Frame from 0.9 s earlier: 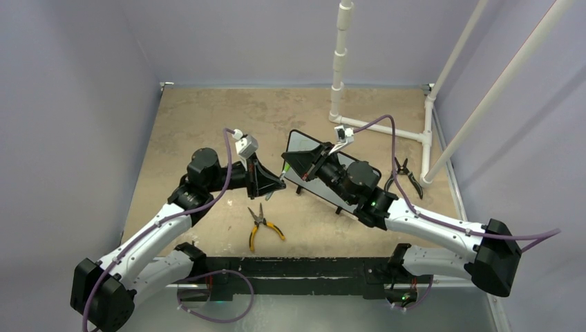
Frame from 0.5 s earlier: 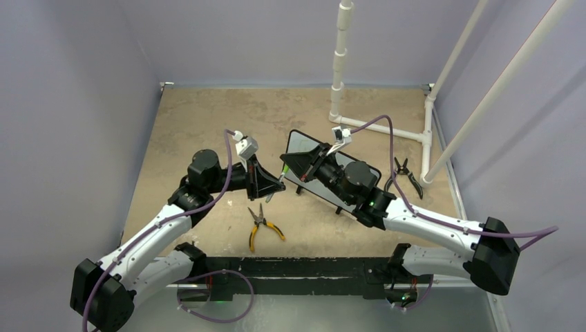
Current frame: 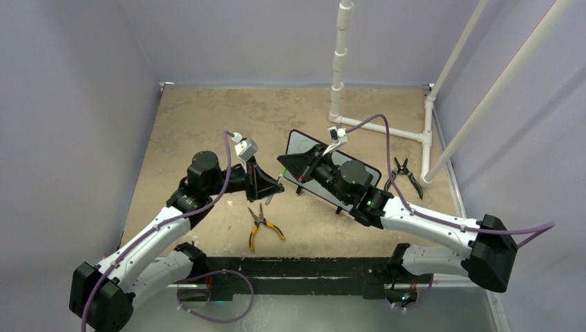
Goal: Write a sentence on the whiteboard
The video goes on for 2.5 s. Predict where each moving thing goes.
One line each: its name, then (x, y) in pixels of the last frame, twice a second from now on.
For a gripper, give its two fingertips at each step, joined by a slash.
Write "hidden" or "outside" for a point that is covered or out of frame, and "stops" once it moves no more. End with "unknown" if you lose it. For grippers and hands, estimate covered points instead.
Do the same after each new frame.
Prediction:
green-capped marker: (276, 185) (276, 188) (276, 187) (270, 169) (263, 159) (257, 172)
robot's left gripper: (283, 185)/(284, 186) (282, 187)/(283, 189) (283, 188)/(284, 190) (275, 171)/(276, 173) (267, 162)/(269, 163) (252, 168)/(259, 169)
robot's right gripper: (278, 160)/(278, 160) (274, 164)/(275, 164) (274, 164)/(275, 163) (265, 154)/(290, 144) (325, 100)/(354, 101) (365, 108)/(394, 112)

